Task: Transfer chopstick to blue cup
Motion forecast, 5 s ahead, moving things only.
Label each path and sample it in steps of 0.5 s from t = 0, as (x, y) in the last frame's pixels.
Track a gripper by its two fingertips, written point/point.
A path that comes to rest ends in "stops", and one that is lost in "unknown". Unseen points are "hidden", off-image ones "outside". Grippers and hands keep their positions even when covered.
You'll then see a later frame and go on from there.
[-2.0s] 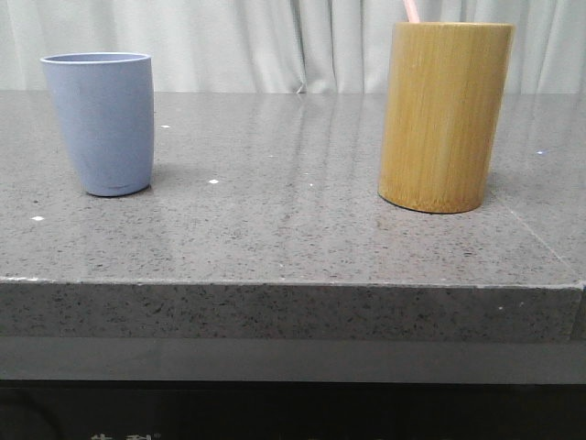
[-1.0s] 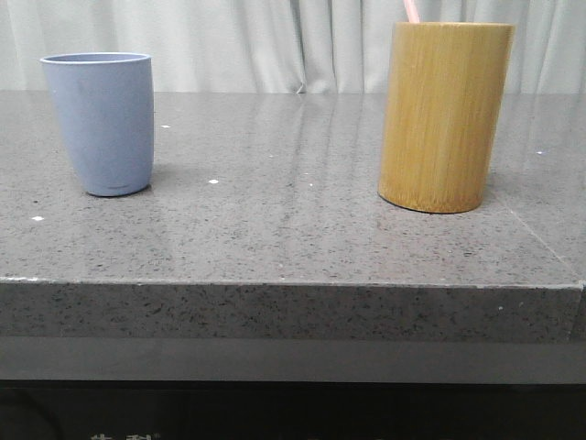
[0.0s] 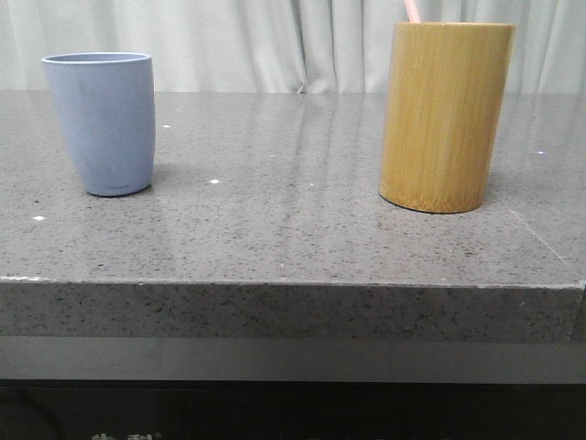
blue cup: (104, 123) (104, 123) (104, 123) (104, 123) (104, 123) (115, 108) (144, 73) (240, 94) (255, 126) stops
black gripper: outside outside outside outside (101, 34)/(199, 35) (129, 58)/(185, 60) (173, 56)/(192, 59) (274, 75)/(294, 78) (282, 93)/(306, 94) outside outside

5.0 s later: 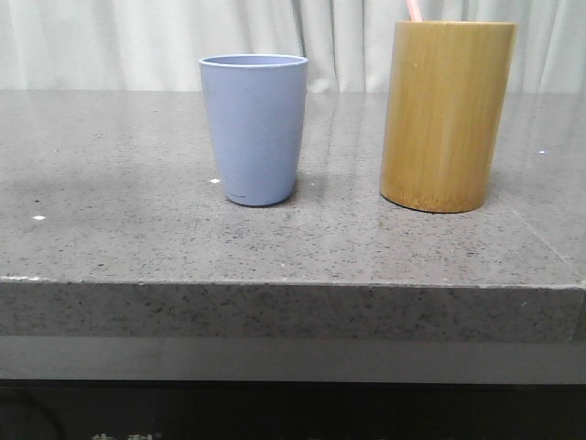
pink chopstick: (424, 53) (424, 53) (424, 53) (424, 53) (424, 53) (445, 11) hidden (248, 37) (220, 55) (213, 59) (213, 59)

